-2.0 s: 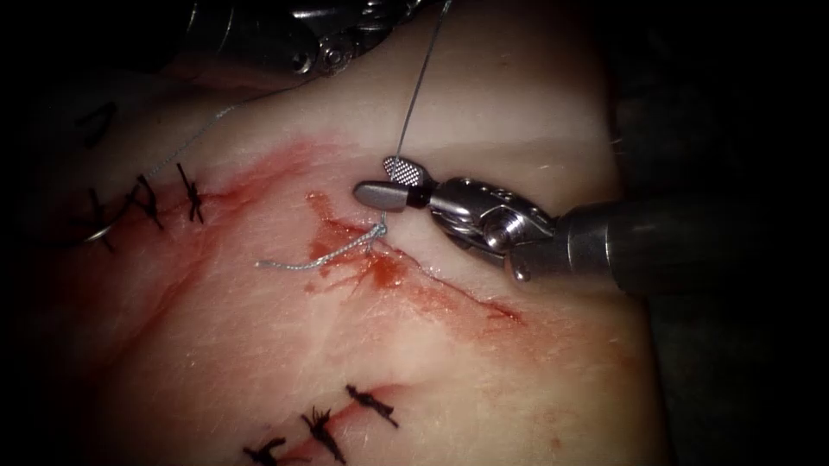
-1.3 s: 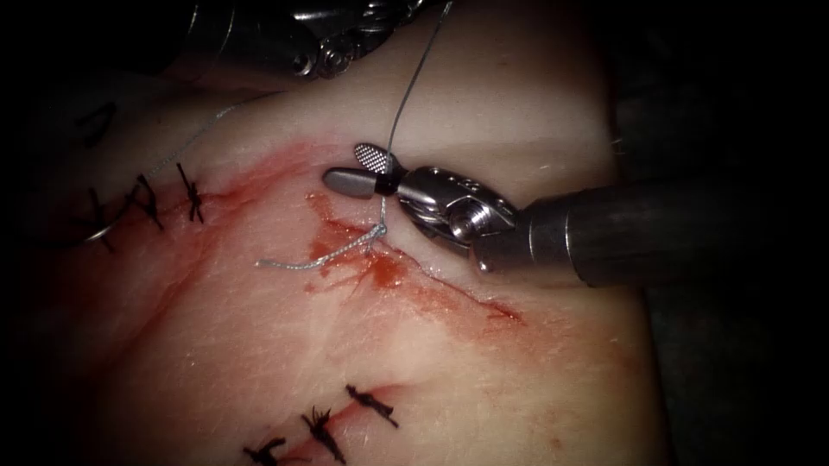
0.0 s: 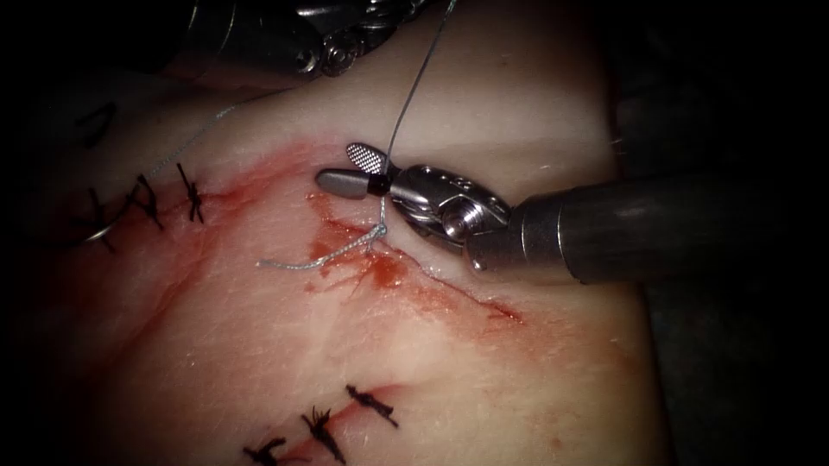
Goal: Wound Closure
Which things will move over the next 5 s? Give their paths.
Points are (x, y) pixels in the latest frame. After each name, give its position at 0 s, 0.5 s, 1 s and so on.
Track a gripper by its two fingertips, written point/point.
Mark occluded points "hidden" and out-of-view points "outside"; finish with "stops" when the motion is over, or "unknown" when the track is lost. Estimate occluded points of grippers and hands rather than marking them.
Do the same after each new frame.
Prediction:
long blue-grey suture thread: (387, 84) (386, 84) (382, 84) (383, 84) (385, 84) (379, 82) (326, 75) (258, 84) (309, 97) (376, 140) (376, 142)
left gripper: (453, 1)/(453, 4) (453, 1)/(453, 4) (440, 0)/(440, 3) (446, 0)/(446, 3) (452, 0)/(452, 3) (453, 0)/(453, 3) outside (264, 34)/(264, 41) (247, 45)/(241, 77) (225, 3)/(210, 75) (273, 241)/(254, 281)
right gripper: (316, 177)/(348, 146) (312, 179)/(345, 148) (315, 168)/(325, 157) (311, 185)/(339, 156) (312, 183)/(337, 159) (318, 166)/(324, 159) (329, 152)/(341, 141) (355, 157)/(392, 124) (351, 166)/(391, 129) (347, 176)/(387, 138) (343, 176)/(383, 137)

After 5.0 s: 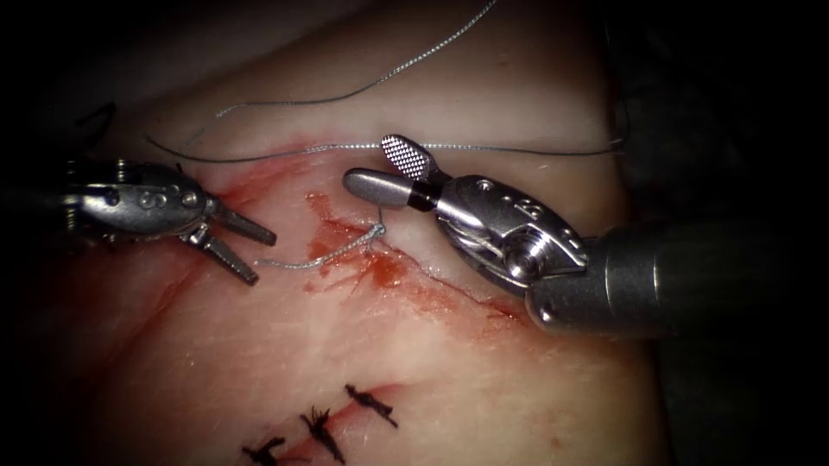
short blue-grey suture tail: (298, 264) (298, 264) (298, 264) (298, 264) (300, 259) (309, 236) (334, 187) (353, 181) (355, 180) (355, 180) (324, 185)
left gripper: (273, 241)/(254, 281) (291, 219)/(260, 295) (287, 244)/(273, 279) (275, 258)/(264, 287) (285, 254)/(278, 279) (303, 220)/(299, 229) (327, 163)/(324, 169) (348, 155)/(345, 160) (351, 155)/(348, 161) (351, 155)/(348, 162) (312, 170)/(309, 176)
right gripper: (343, 176)/(383, 137) (345, 179)/(382, 140) (339, 183)/(379, 142) (335, 187)/(377, 145) (336, 195)/(376, 152) (345, 229)/(379, 183) (352, 230)/(383, 180) (333, 231)/(363, 184) (301, 223)/(333, 178) (294, 224)/(326, 179) (331, 196)/(353, 164)

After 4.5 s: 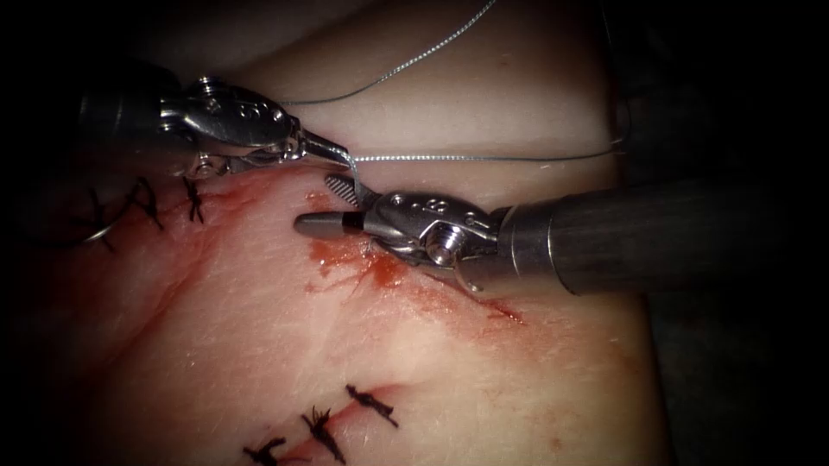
short blue-grey suture tail: (355, 180) (324, 185) (292, 191) (247, 221) (181, 287) (113, 320) (124, 331) (155, 382) stops
left gripper: (351, 155)/(348, 162) (312, 170)/(309, 176) (273, 184)/(270, 191) (223, 217)/(219, 224) (157, 277)/(152, 285) (102, 293)/(96, 302) (198, 211)/(126, 321) (222, 255)/(137, 356) (273, 106)/(203, 234) (260, 66)/(203, 198) (246, 26)/(202, 162)
right gripper: (294, 224)/(326, 179) (331, 196)/(353, 164) (368, 167)/(379, 150) (419, 142)/(432, 125) (491, 120)/(525, 85) (495, 111)/(528, 78) (495, 104)/(530, 73) (495, 104)/(530, 73) (504, 97)/(538, 63) (574, 115)/(599, 78) (644, 134)/(661, 93)

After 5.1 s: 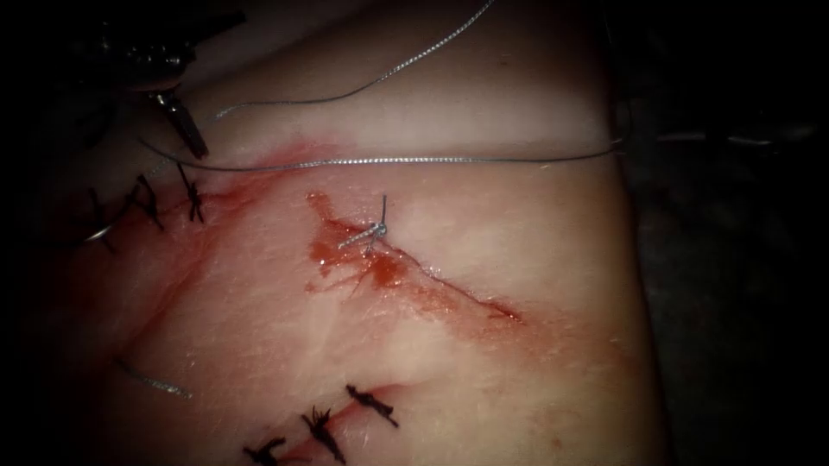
curved suture needle: (114, 217) (114, 217) (114, 217) (112, 209) (111, 201) (124, 166) (188, 108) (293, 89) (336, 112) (342, 125) (345, 125)
long blue-grey suture thread: (376, 157) (376, 157) (376, 157) (376, 151) (376, 145) (369, 126) (368, 107) (386, 114) (399, 130) (402, 131) (402, 123)
left gripper: (244, 18)/(202, 155) (201, 41)/(161, 167) (158, 65)/(120, 179) (121, 125)/(98, 195) (84, 186)/(75, 211) (87, 191)/(84, 199) (160, 148)/(156, 155) (263, 132)/(260, 139) (306, 146)/(307, 154) (308, 143)/(324, 171) (300, 129)/(338, 190)
right gripper: (658, 137)/(674, 96) (608, 138)/(626, 90) (558, 140)/(579, 84) (558, 142)/(579, 86) (558, 145)/(579, 88) (549, 140)/(573, 83) (519, 104)/(554, 55) (429, 68)/(480, 36) (356, 83)/(420, 61) (342, 90)/(398, 74) (348, 83)/(384, 71)

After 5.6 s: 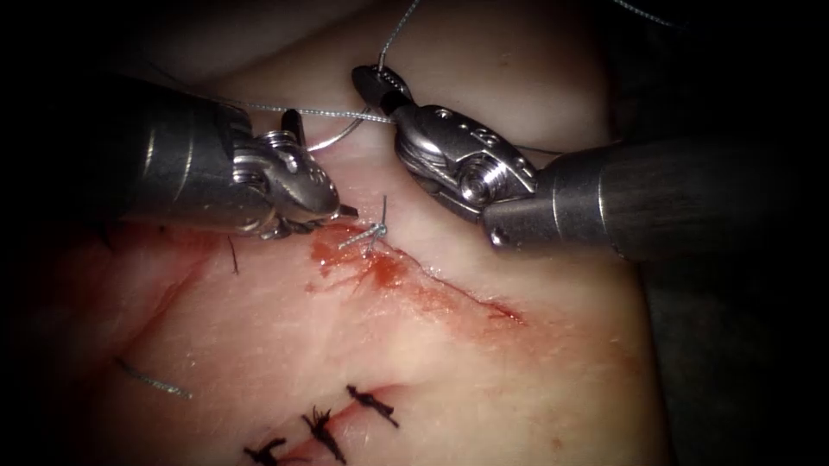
curved suture needle: (350, 126) (413, 85) (477, 45) (419, 40) (427, 80) (418, 104) (399, 108) (411, 92) (406, 84) (383, 114) (360, 160)
long blue-grey suture thread: (402, 114) (515, 84) (628, 54) (612, 68) (587, 114) (569, 136) (556, 140) (551, 162) (551, 179) (536, 181) (513, 179)
left gripper: (291, 113)/(355, 212) (281, 159)/(311, 211) (271, 205)/(267, 210) (272, 201)/(268, 208) (266, 183)/(262, 189) (323, 160)/(283, 137) (349, 156)/(321, 142) (338, 214)/(334, 220) (313, 281)/(303, 273) (304, 269)/(295, 261) (317, 215)/(315, 224)
right gripper: (354, 75)/(368, 67) (416, 38)/(427, 34) (478, 1)/(486, 0) outside (404, 41)/(407, 21) (392, 41)/(398, 19) (380, 43)/(386, 20) (399, 22)/(406, 8) (416, 5)/(424, 0) (394, 36)/(399, 26) (356, 89)/(357, 71)

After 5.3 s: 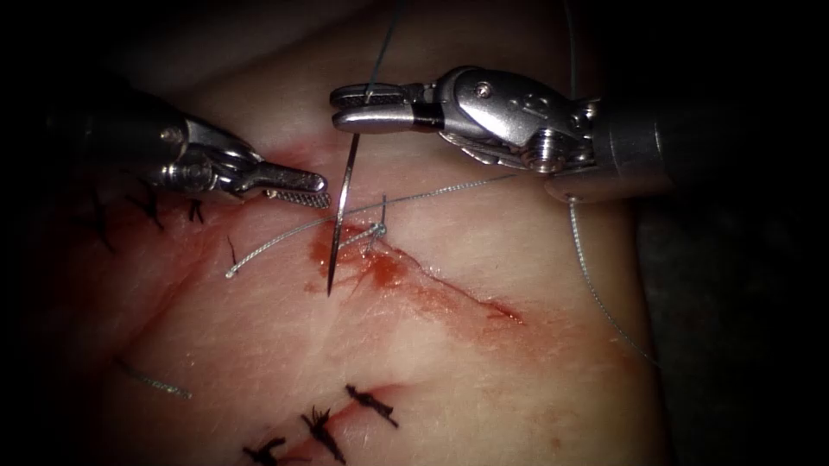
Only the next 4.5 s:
curved suture needle: (346, 188) (335, 188) (338, 157) (337, 166) (335, 176) (333, 184) (390, 182) (468, 177) (490, 187) (477, 203)
long blue-grey suture thread: (499, 179) (495, 179) (487, 179) (490, 180) (493, 180) (495, 181) (508, 178) (526, 173) (544, 167) (557, 162)
left gripper: (325, 183)/(328, 202) (358, 211)/(354, 219) (365, 195)/(363, 203) (363, 201)/(360, 208) (361, 207)/(357, 213) (358, 212)/(354, 217) (355, 194)/(351, 199) (353, 170)/(349, 174) (379, 219)/(375, 225) (414, 296)/(411, 306)
right gripper: (333, 120)/(332, 97) (321, 122)/(319, 98) (323, 106)/(350, 34) (318, 117)/(339, 52) (313, 127)/(328, 71) (308, 131)/(317, 94) (369, 125)/(376, 106) (453, 125)/(464, 107) (477, 128)/(489, 110) (464, 132)/(475, 113)

